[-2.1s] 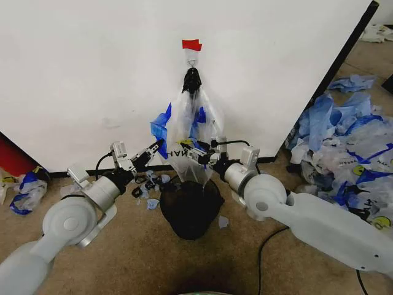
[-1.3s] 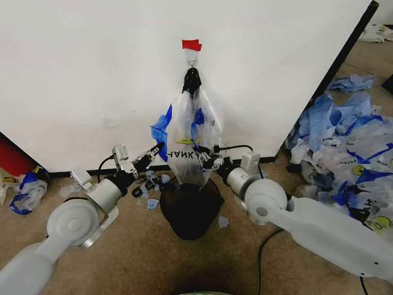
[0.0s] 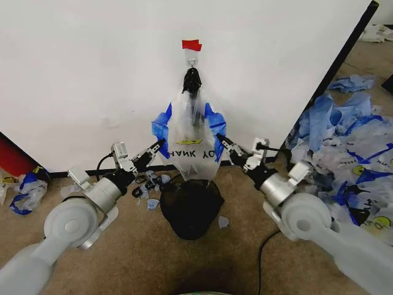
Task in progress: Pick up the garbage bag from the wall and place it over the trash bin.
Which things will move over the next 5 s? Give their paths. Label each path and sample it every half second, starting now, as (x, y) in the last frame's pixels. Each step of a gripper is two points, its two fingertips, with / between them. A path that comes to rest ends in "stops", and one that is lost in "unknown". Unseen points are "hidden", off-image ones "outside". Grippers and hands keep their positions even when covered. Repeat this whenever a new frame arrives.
translucent garbage bag with blue handles: (190, 135) (195, 134) (195, 130) (196, 130) (198, 132) (200, 134) (200, 140) (200, 146) (200, 154) (197, 163) (196, 169)
robot's left gripper: (163, 140)/(163, 140) (164, 140)/(164, 140) (155, 137)/(155, 137) (148, 133)/(148, 133) (144, 139)/(144, 139) (138, 148)/(138, 148) (135, 156)/(136, 156) (133, 161)/(134, 161) (129, 167)/(129, 167) (119, 161)/(119, 161) (131, 162)/(131, 162)
robot's right gripper: (220, 134)/(220, 134) (236, 128)/(236, 128) (246, 124)/(246, 124) (261, 135)/(261, 135) (268, 140)/(268, 140) (276, 144)/(276, 144) (277, 157)/(277, 157) (278, 162)/(278, 163) (279, 173)/(279, 173) (278, 155)/(278, 155) (271, 162)/(271, 162)

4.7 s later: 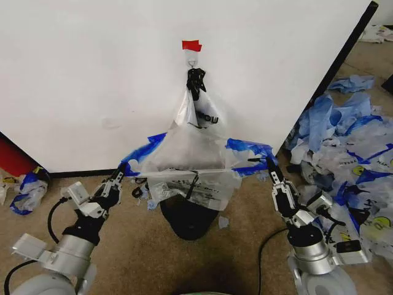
translucent garbage bag with blue handles: (195, 167) (198, 170) (200, 171) (203, 171) (200, 177) (199, 179) (197, 182) (196, 185) (195, 188) (193, 190) (190, 192)
robot's left gripper: (124, 164)/(124, 164) (138, 162)/(138, 162) (151, 167)/(151, 167) (144, 181)/(145, 181) (144, 182)/(144, 182) (145, 181)/(145, 181) (147, 186)/(147, 186) (147, 190)/(147, 190) (148, 197)/(148, 197) (145, 195)/(145, 195) (151, 196)/(151, 196)
robot's right gripper: (272, 160)/(272, 160) (273, 161)/(273, 161) (284, 156)/(284, 156) (277, 161)/(277, 161) (270, 170)/(270, 170) (263, 176)/(263, 176) (261, 180)/(261, 180) (252, 187)/(252, 187) (252, 192)/(252, 192) (246, 193)/(246, 193) (236, 198)/(236, 198)

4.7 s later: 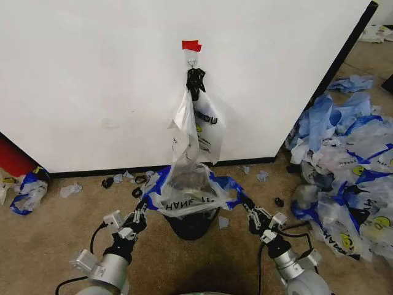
translucent garbage bag with blue handles: (192, 191) (189, 192) (186, 192) (183, 193) (181, 193) (181, 192) (183, 192) (185, 191) (184, 183) (183, 185) (185, 188)
robot's left gripper: (147, 196)/(147, 196) (152, 197)/(152, 197) (152, 195)/(152, 195) (151, 197)/(151, 197) (151, 199)/(151, 199) (151, 200)/(151, 200) (152, 201)/(152, 201) (152, 200)/(152, 200) (146, 192)/(146, 192) (146, 191)/(146, 191) (146, 188)/(146, 188)
robot's right gripper: (243, 194)/(243, 195) (235, 200)/(235, 200) (230, 192)/(230, 192) (216, 193)/(216, 193) (210, 187)/(210, 187) (204, 183)/(204, 183) (210, 187)/(210, 187) (214, 169)/(214, 170) (208, 156)/(208, 156) (206, 160)/(206, 160) (224, 172)/(224, 172)

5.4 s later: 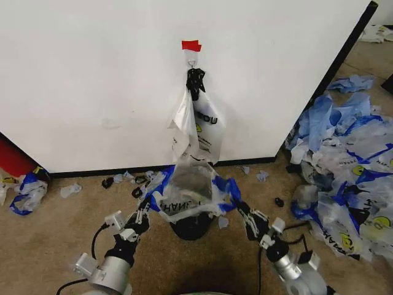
translucent garbage bag with blue handles: (190, 191) (193, 199) (196, 207) (197, 214) stops
robot's left gripper: (150, 196)/(150, 196) (151, 203)/(151, 203) (154, 213)/(154, 213) (154, 222)/(154, 222) (150, 221)/(150, 221) (150, 223)/(150, 223) (148, 224)/(149, 224) (148, 223)/(148, 223) (146, 224)/(147, 224) (141, 226)/(152, 222) (136, 229)/(156, 224)
robot's right gripper: (238, 200)/(238, 200) (243, 213)/(243, 213) (246, 226)/(246, 226) (249, 227)/(249, 227) (245, 215)/(245, 215) (244, 215)/(244, 215) (243, 211)/(243, 211) (244, 210)/(244, 210) (244, 211)/(244, 211) (247, 209)/(240, 215) (251, 209)/(236, 222)

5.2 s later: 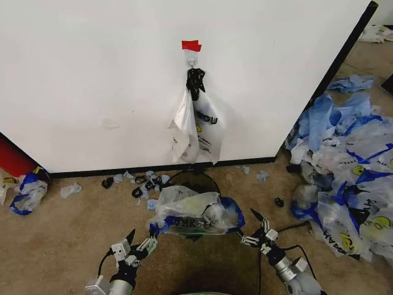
robot's left gripper: (135, 230)/(156, 224) (135, 228)/(156, 223) (135, 227)/(157, 222) (128, 225)/(151, 221) (125, 227)/(149, 224) (127, 236)/(151, 235) (118, 239)/(143, 241) (117, 230)/(143, 231) (122, 232)/(147, 233) (124, 230)/(149, 231) (123, 202)/(149, 205)
robot's right gripper: (251, 209)/(236, 222) (249, 210)/(234, 223) (249, 210)/(234, 223) (248, 209)/(233, 223) (248, 208)/(233, 222) (248, 205)/(233, 219) (247, 205)/(232, 219) (249, 206)/(234, 221) (246, 207)/(232, 222) (256, 211)/(242, 228) (261, 211)/(246, 228)

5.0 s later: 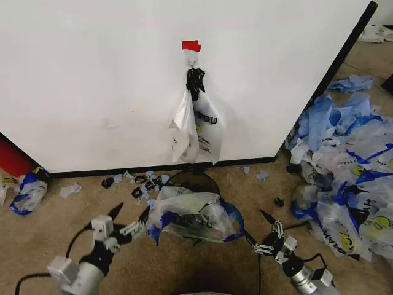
robot's left gripper: (123, 202)/(149, 205) (144, 167)/(164, 170) (152, 160)/(167, 165) (193, 174)/(199, 185) (207, 169)/(209, 181) (193, 162)/(194, 174) (190, 162)/(191, 173) (192, 170)/(193, 178) (195, 175)/(195, 179) (194, 178)/(194, 178) (186, 174)/(186, 174)
robot's right gripper: (261, 211)/(246, 228) (248, 211)/(233, 229) (234, 210)/(218, 227) (245, 211)/(229, 226) (263, 215)/(245, 229) (272, 212)/(254, 226) (274, 207)/(256, 220) (274, 206)/(255, 218) (274, 205)/(255, 217) (274, 205)/(255, 217) (271, 204)/(253, 216)

